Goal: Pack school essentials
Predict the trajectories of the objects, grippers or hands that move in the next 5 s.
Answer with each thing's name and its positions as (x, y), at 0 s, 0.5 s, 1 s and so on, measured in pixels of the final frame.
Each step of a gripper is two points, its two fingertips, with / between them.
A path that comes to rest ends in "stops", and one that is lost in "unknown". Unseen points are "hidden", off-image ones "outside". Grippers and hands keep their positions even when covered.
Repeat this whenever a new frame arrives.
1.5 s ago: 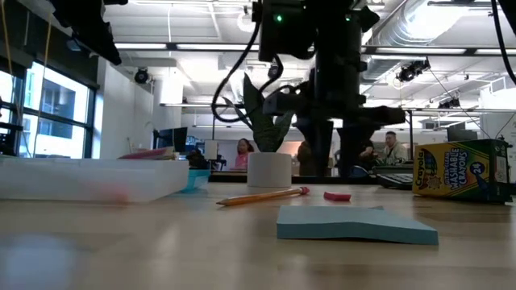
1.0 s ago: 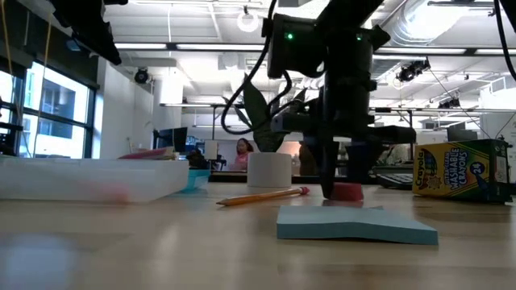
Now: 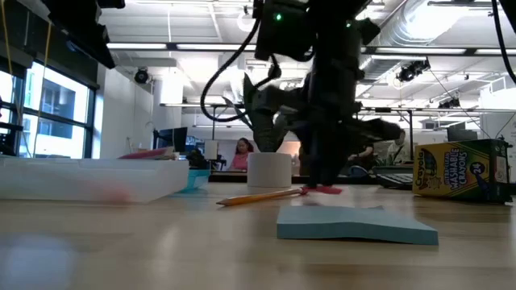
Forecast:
pink eraser: (322, 189) (254, 147) (186, 106) (140, 96) (127, 136) (114, 175) (109, 191) stops
robot's left gripper: (113, 67)/(111, 61) (97, 68)/(92, 61) (98, 69)/(94, 61) (100, 68)/(96, 61) (100, 68)/(97, 60) (100, 68)/(97, 60) (100, 68)/(96, 60) (94, 71)/(90, 64) stops
robot's right gripper: (316, 190)/(322, 191) (199, 110)/(204, 116) (153, 41)/(157, 47) (137, 90)/(142, 95) (139, 135)/(144, 138) (136, 133)/(150, 144) (137, 125)/(153, 141) (175, 97)/(190, 111) (235, 92)/(249, 102) (294, 122)/(297, 125) (302, 140)/(290, 141)

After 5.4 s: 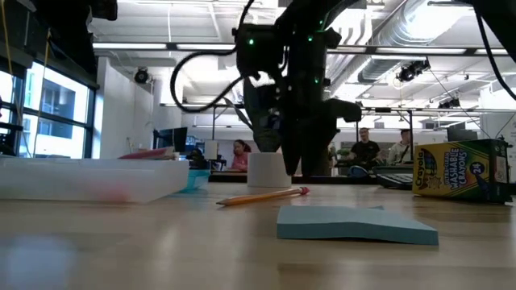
orange pencil with pink cap: (263, 197) (262, 197) (256, 196) (252, 193) (278, 191) (281, 186) (256, 141) (226, 85) (222, 79) (218, 73) (221, 75)
robot's left gripper: (95, 73)/(95, 66) (96, 73)/(95, 66) (96, 73)/(95, 66) (97, 73)/(96, 67) (97, 73)/(96, 67) (97, 73)/(96, 67) (97, 74)/(95, 67) (70, 86)/(70, 79) (54, 121)/(60, 118) (54, 135)/(55, 135) (42, 151)/(42, 151)
robot's right gripper: (305, 178)/(292, 176) (310, 202)/(296, 199) (310, 203)/(308, 203) (319, 203)/(318, 203) (345, 189)/(345, 189) (347, 187)/(347, 187) (345, 157)/(345, 157) (269, 104)/(269, 104) (257, 91)/(257, 91) stops

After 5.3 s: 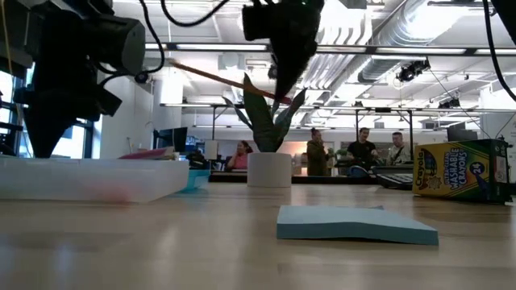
pink eraser: (109, 191) (128, 191) (155, 192) (165, 193) stops
orange pencil with pink cap: (230, 82) (253, 97) (259, 101) (255, 96) (208, 63) (156, 55) hidden hidden hidden hidden hidden
translucent plastic pencil box: (90, 180) (101, 181) (119, 182) (127, 183) stops
robot's left gripper: (44, 162)/(44, 162) (62, 172)/(62, 172) (102, 163)/(102, 163) (95, 136)/(95, 136) (107, 110)/(107, 110) (111, 93)/(111, 93) stops
robot's right gripper: (279, 101)/(279, 101) (303, 109)/(303, 109) (304, 110)/(304, 110) (305, 108)/(305, 108) (253, 82)/(253, 83) (213, 97)/(213, 97) (204, 136)/(204, 136) (215, 157)/(215, 157) (226, 160)/(224, 159) (226, 160)/(227, 160) (234, 156)/(240, 157)

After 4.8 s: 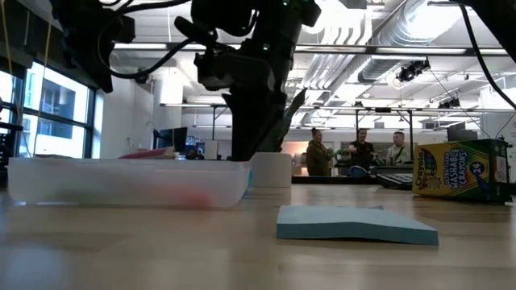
robot's left gripper: (110, 92)/(110, 91) (109, 92)/(110, 90) (120, 76)/(120, 72) (107, 58)/(107, 58) (100, 31)/(100, 31) (103, 21)/(103, 21) (128, 31)/(128, 31) (132, 55)/(132, 55) (132, 64)/(132, 64) stops
robot's right gripper: (237, 163)/(242, 164) (232, 129)/(240, 132) (248, 58)/(257, 62) (265, 26)/(273, 32) (267, 31)/(275, 36) (267, 31)/(275, 36) (271, 35)/(279, 40) (271, 29)/(279, 35) (275, 15)/(280, 24) outside outside

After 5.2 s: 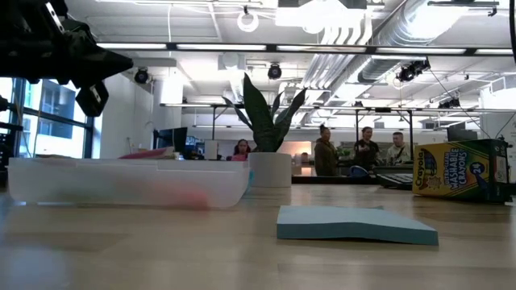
blue sticky note pad: (355, 224) (355, 224) (355, 224) (355, 224) (354, 224) (350, 222) (344, 218) (345, 219) (346, 220) (341, 213) (312, 168)
robot's right gripper: outside (331, 8)/(320, 56) (362, 85)/(325, 114) (373, 177)/(330, 176) (367, 217)/(336, 197) (357, 233)/(332, 209) (357, 216)/(329, 197) (353, 225)/(322, 204) (351, 253)/(321, 224) (338, 251)/(322, 226) (326, 195)/(318, 189)

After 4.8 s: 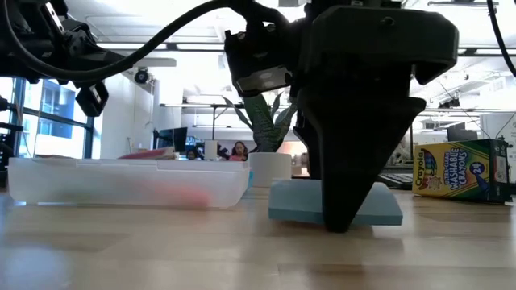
blue sticky note pad: (335, 203) (278, 114) (214, 117) (188, 134) (174, 180) (168, 191) stops
robot's right gripper: (332, 235)/(321, 217) (272, 126)/(279, 138) (176, 96)/(198, 111) (176, 146)/(198, 154) (178, 137)/(209, 154) (215, 89)/(250, 106) (253, 94)/(286, 103) (303, 91)/(325, 87) (363, 96)/(389, 108) (419, 120)/(446, 131) (437, 156)/(462, 165)

